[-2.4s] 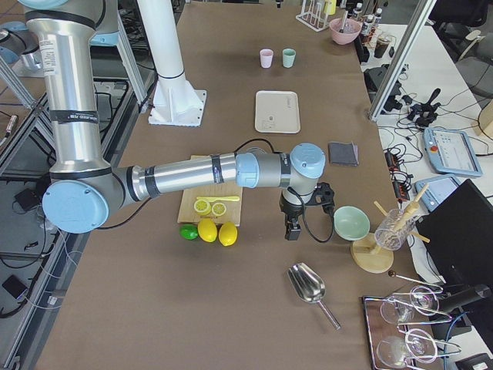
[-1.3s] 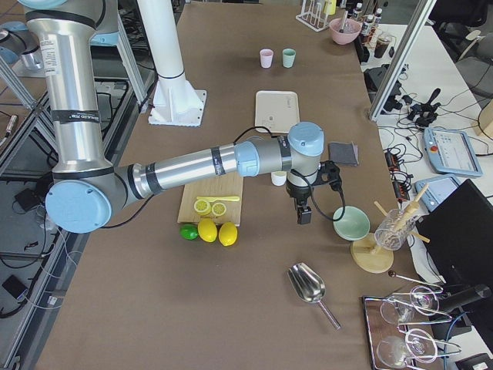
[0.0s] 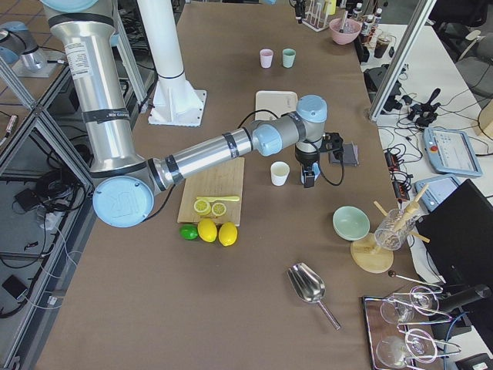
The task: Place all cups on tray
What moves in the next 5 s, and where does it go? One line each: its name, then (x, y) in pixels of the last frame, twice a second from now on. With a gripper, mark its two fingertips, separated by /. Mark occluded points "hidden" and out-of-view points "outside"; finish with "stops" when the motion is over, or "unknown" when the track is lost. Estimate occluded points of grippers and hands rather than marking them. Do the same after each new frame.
green cup: (289, 58) (289, 58) (289, 58) (288, 57) (287, 60) (288, 72) (288, 83) (288, 87) stops
robot's left gripper: (303, 16)/(300, 21) (296, 38)/(293, 44) (292, 44)/(290, 49) (289, 46)/(289, 46) (289, 45)/(289, 46) (289, 55)/(289, 55) (289, 71)/(289, 72) (289, 78)/(289, 78) (289, 74)/(289, 78) (293, 40)/(290, 48) (294, 30)/(290, 37)
robot's right gripper: (303, 166)/(307, 186) (301, 162)/(305, 182) (301, 162)/(305, 181) (301, 161)/(305, 181) (301, 162)/(305, 182) (301, 162)/(305, 182) (301, 163)/(304, 183) (300, 163)/(304, 183) (301, 163)/(305, 183) (310, 159)/(314, 178) (312, 165)/(315, 182)

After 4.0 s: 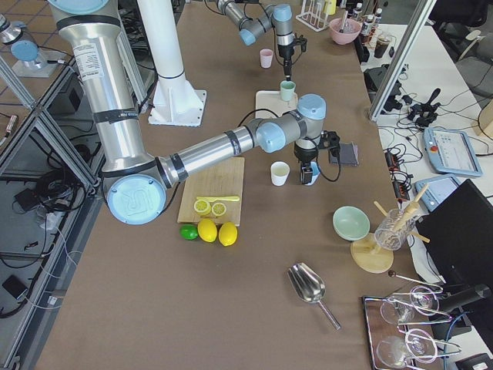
blue cup: (310, 173) (310, 173) (310, 173) (311, 168) (312, 161) (313, 143) (303, 131) (291, 121) (286, 117) stops
robot's left gripper: (289, 74)/(289, 78) (293, 40)/(290, 48) (294, 30)/(290, 37) (294, 30)/(290, 37) (294, 29)/(290, 36) (290, 27)/(287, 34) (281, 23)/(277, 30) (279, 20)/(276, 28) (278, 19)/(275, 27) (273, 24)/(271, 31) (269, 36)/(268, 42)
robot's right gripper: (301, 163)/(305, 183) (310, 159)/(314, 178) (312, 165)/(315, 182) (309, 171)/(311, 185) (310, 174)/(310, 175) (314, 145)/(314, 146) (299, 120)/(299, 120) (285, 117)/(285, 118) (288, 111)/(287, 117) (295, 102)/(294, 117) (294, 107)/(295, 123)

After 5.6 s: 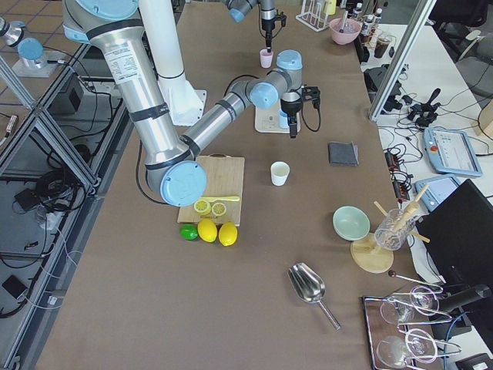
pink cup: (267, 58) (269, 59) (271, 59) (269, 71) (268, 84) (267, 89) (267, 90) (267, 90) (267, 90) (267, 90) hidden
cream white cup: (280, 173) (280, 173) (280, 173) (280, 173) (280, 173) (280, 173) (280, 173) (280, 173) (280, 169) (281, 153) (274, 135)
robot's left gripper: (269, 46)/(269, 50) (267, 51)/(267, 52) (272, 53)/(272, 53) (270, 67)/(270, 68) (268, 79)/(268, 80) (271, 73)/(271, 77) (280, 45)/(280, 53) (281, 42)/(280, 50) (283, 41)/(282, 49) (285, 39)/(284, 47) (287, 34)/(285, 42)
robot's right gripper: (291, 121)/(293, 137) (289, 129)/(292, 145) (286, 144)/(289, 160) (282, 155)/(285, 172) (281, 158)/(284, 175) (282, 159)/(284, 177) (285, 166)/(288, 183) (281, 169)/(283, 185) (280, 174)/(280, 180) (283, 153)/(283, 153) (278, 124)/(278, 124)

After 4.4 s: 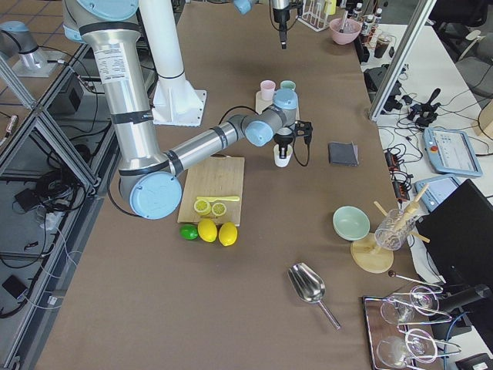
cream white cup: (282, 155) (275, 138) (268, 121) (266, 116) stops
robot's left gripper: (284, 39)/(284, 47) (287, 35)/(285, 43) (291, 28)/(288, 38) (291, 28)/(289, 37) (292, 18)/(289, 27) outside outside outside outside stops
robot's right gripper: (283, 158)/(283, 158) (280, 126)/(280, 127) (268, 116)/(268, 116) (265, 113)/(264, 116) (277, 107)/(275, 120) (291, 122)/(294, 138) (299, 154)/(305, 173) (280, 211)/(285, 235) (270, 230)/(274, 255) stops

